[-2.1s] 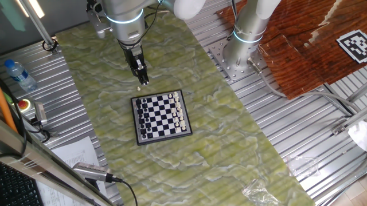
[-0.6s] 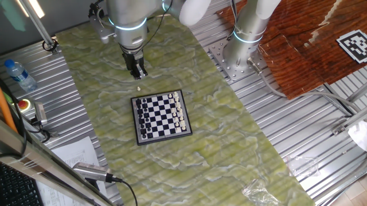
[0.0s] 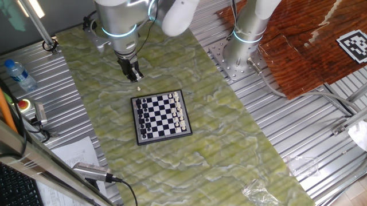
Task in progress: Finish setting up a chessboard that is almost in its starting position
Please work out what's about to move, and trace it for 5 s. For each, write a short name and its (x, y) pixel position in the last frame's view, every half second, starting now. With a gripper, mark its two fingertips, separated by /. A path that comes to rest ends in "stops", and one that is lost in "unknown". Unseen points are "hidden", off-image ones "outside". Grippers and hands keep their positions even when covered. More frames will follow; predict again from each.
white chess pawn: (139, 89) (139, 89) (139, 89) (139, 89) (139, 89) (139, 89) (140, 88) (139, 85) (143, 88) (151, 95) (155, 96)
gripper: (133, 83)/(133, 83) (133, 86)/(133, 86) (135, 90)/(133, 87) (137, 90)/(134, 87) (139, 90)/(136, 87) (139, 91)/(137, 88) (138, 89)/(137, 88) (137, 83)/(136, 83) (142, 90)/(142, 89) (153, 97)/(152, 97) (153, 98)/(152, 97)

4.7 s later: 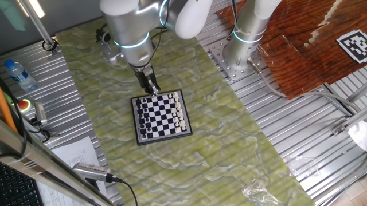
white chess pawn: (155, 96) (155, 96) (156, 97) (155, 97) (157, 96) (163, 98) (167, 100) (170, 102) (174, 104) stops
gripper: (153, 97)/(153, 96) (153, 97)/(152, 96) (153, 97)/(152, 97) (153, 97)/(152, 97) (153, 97)/(153, 96) (157, 98)/(157, 98) (171, 96)/(170, 95) (172, 103)/(172, 102) (172, 104)/(171, 104) stops

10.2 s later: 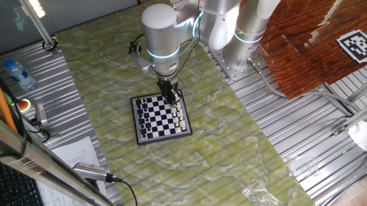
gripper: (173, 106)/(170, 103) (173, 107)/(170, 104) (173, 108)/(171, 105) (172, 106)/(172, 106) (172, 106)/(171, 105) (172, 106)/(171, 105) (172, 107)/(170, 104) (168, 103)/(166, 100) (160, 89)/(160, 89) (154, 80)/(154, 80) (151, 70)/(151, 70)

